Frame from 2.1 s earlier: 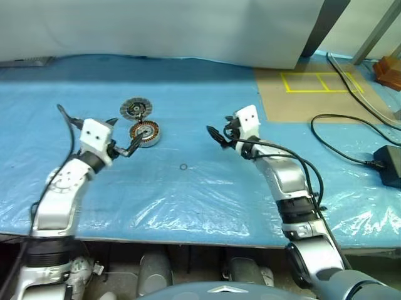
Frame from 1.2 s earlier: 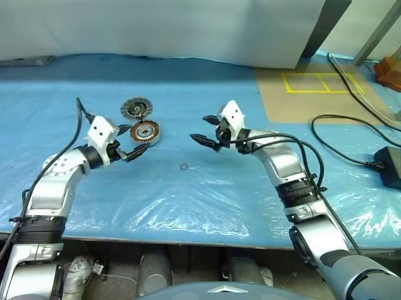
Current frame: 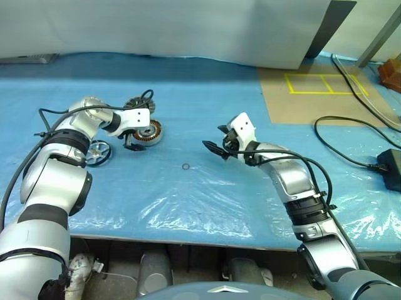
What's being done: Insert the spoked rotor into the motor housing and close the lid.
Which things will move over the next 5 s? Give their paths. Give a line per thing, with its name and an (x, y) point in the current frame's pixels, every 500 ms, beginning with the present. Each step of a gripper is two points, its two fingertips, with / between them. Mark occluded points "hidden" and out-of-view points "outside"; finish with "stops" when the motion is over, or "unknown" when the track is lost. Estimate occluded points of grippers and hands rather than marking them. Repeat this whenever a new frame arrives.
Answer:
motor housing with copper coils: (147, 133) (150, 132) (148, 133) (152, 136) (174, 160) (177, 166) (177, 181) (186, 187) (184, 184) (185, 184) (191, 185)
round gray motor lid: (140, 107) (142, 106) (139, 108) (143, 111) (169, 133) (174, 137) (176, 151) (189, 159) (189, 156) (190, 156) (197, 157)
left gripper: (143, 131)/(146, 149) (147, 133)/(151, 151) (147, 134)/(150, 146) (151, 137)/(154, 149) (172, 159)/(168, 175) (175, 165)/(171, 181) (176, 179)/(167, 199) (188, 179)/(176, 207) (171, 151)/(167, 179) (166, 141)/(169, 166) (185, 143)/(187, 166)
right gripper: (217, 127)/(202, 141) (222, 129)/(206, 142) (223, 128)/(207, 142) (224, 129)/(209, 142) (224, 129)/(207, 142) (222, 131)/(206, 144) (224, 135)/(207, 148) (224, 137)/(208, 149) (223, 140)/(208, 153) (229, 145)/(214, 159) (240, 151)/(225, 165)

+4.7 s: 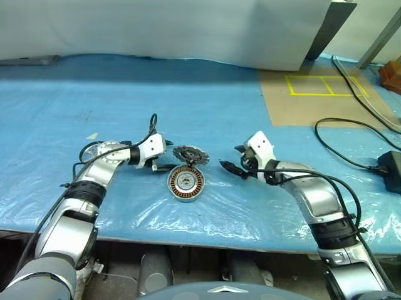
motor housing with copper coils: (186, 183) (194, 186) (196, 188) (198, 191) (200, 193) (199, 193) (199, 193) (199, 193) (201, 190) (202, 188) (193, 183)
round gray motor lid: (191, 155) (202, 157) (206, 161) (210, 165) (213, 167) (212, 167) (212, 167) (212, 167) (210, 167) (208, 165) (193, 158)
left gripper: (174, 143)/(178, 166) (192, 142)/(194, 166) (190, 147)/(189, 172) (187, 151)/(184, 179) (189, 164)/(181, 194) (199, 184)/(186, 211) (200, 185)/(187, 210) (200, 188)/(185, 212) (200, 189)/(189, 209) (200, 187)/(191, 205) (191, 183)/(182, 199)
right gripper: (234, 148)/(219, 161) (244, 154)/(228, 167) (246, 155)/(229, 168) (247, 156)/(231, 168) (249, 157)/(232, 168) (250, 161)/(233, 172) (253, 163)/(235, 174) (253, 162)/(236, 173) (253, 161)/(236, 173) (253, 161)/(235, 173) (240, 155)/(224, 168)

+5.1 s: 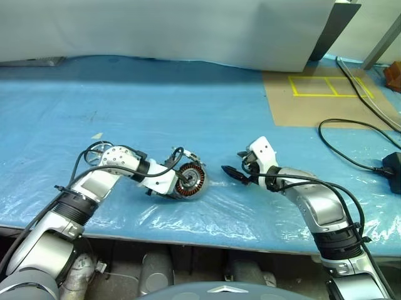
motor housing with copper coils: (191, 181) (180, 173) (172, 172) (172, 170) (170, 167) stops
round gray motor lid: (189, 156) (176, 147) (168, 147) (170, 145) (170, 142) (174, 141) stops
small dark ring washer: hidden hidden (196, 176) (195, 176) (194, 175) (192, 175) (191, 176) (192, 176) (192, 176) (185, 168) (177, 160)
spoked rotor: (100, 154) hidden hidden hidden hidden hidden hidden (91, 157) stops
left gripper: (189, 182)/(180, 198) (177, 173)/(170, 190) (170, 172)/(162, 189) (170, 170)/(164, 187) (169, 167)/(165, 183) (172, 164)/(169, 183) (161, 159)/(161, 183) (149, 171)/(159, 189) (149, 172)/(160, 189) (147, 171)/(158, 188) (145, 170)/(157, 186)
right gripper: (237, 154)/(221, 166) (220, 156)/(209, 173) (204, 163)/(197, 184) (205, 162)/(198, 184) (206, 162)/(198, 182) (205, 161)/(197, 182) (201, 160)/(194, 182) (193, 163)/(187, 186) (190, 171)/(189, 179) (183, 164)/(182, 171) (176, 156)/(175, 163)

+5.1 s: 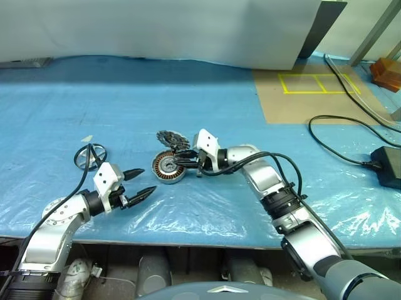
small dark ring washer: (175, 159) (172, 160) (169, 162) stops
left gripper: (145, 170)/(157, 186) (145, 169)/(158, 186) (147, 169)/(159, 186) (148, 169)/(160, 186) (147, 169)/(159, 185) (147, 168)/(159, 185) (148, 169)/(160, 186) (150, 169)/(162, 186) (144, 167)/(156, 183) (114, 150)/(129, 164) (85, 134)/(102, 144)
right gripper: (175, 155)/(174, 162) (170, 155)/(169, 163) (168, 157)/(166, 165) (165, 158)/(163, 167) (162, 155)/(161, 160) (160, 154)/(159, 158) (162, 157)/(161, 161) (161, 152)/(160, 155) (165, 154)/(165, 157) (180, 154)/(179, 157) (194, 154)/(194, 156)

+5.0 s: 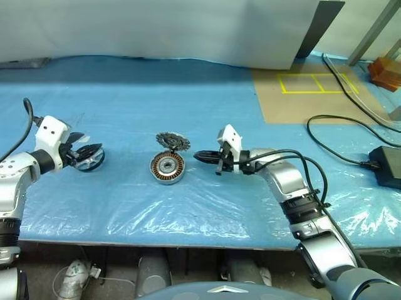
spoked rotor: (88, 158) (90, 157) (92, 156) (95, 154) (97, 152) (114, 138) (141, 130) (157, 125) (173, 121) (177, 118) (176, 117)
left gripper: (85, 134)/(102, 144) (83, 142)/(99, 153) (83, 148)/(99, 160) (92, 145)/(104, 156) (98, 147)/(103, 152) (113, 133)/(118, 138) (139, 124)/(143, 129) (155, 120)/(159, 126) (170, 115)/(175, 123) (174, 113)/(178, 120) (172, 111)/(177, 118)
right gripper: (194, 154)/(194, 156) (199, 156)/(198, 159) (202, 157)/(201, 160) (203, 157)/(202, 159) (203, 155)/(202, 158) (203, 147)/(203, 149) (197, 128)/(195, 132) (193, 118)/(188, 130) (189, 109)/(181, 128) (185, 110)/(179, 126) (181, 112)/(178, 124)

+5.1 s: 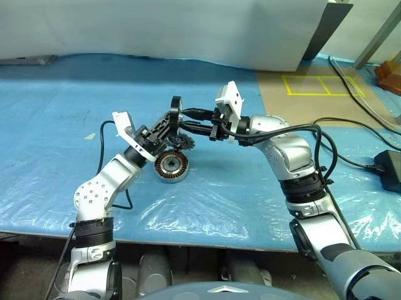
round gray motor lid: (178, 141) (178, 141) (177, 140) (177, 140) (176, 140) (175, 140) (170, 140) stops
spoked rotor: (175, 116) (170, 118) (177, 116) (178, 130) (179, 149) (174, 162) (167, 157) (170, 156) (169, 158) stops
left gripper: (172, 111)/(176, 118) (165, 113)/(169, 119) (170, 114)/(174, 119) (160, 128)/(165, 134) (149, 147)/(156, 155) (144, 163)/(152, 174) (152, 164)/(161, 177) (154, 163)/(162, 175) stops
right gripper: (180, 112)/(177, 124) (175, 113)/(171, 126) (180, 111)/(177, 122) (181, 124)/(180, 135) (180, 140)/(184, 153) (173, 152)/(181, 165) (166, 147)/(176, 161) (170, 146)/(179, 160) (170, 147)/(180, 162) (172, 146)/(181, 163) (173, 146)/(183, 164)

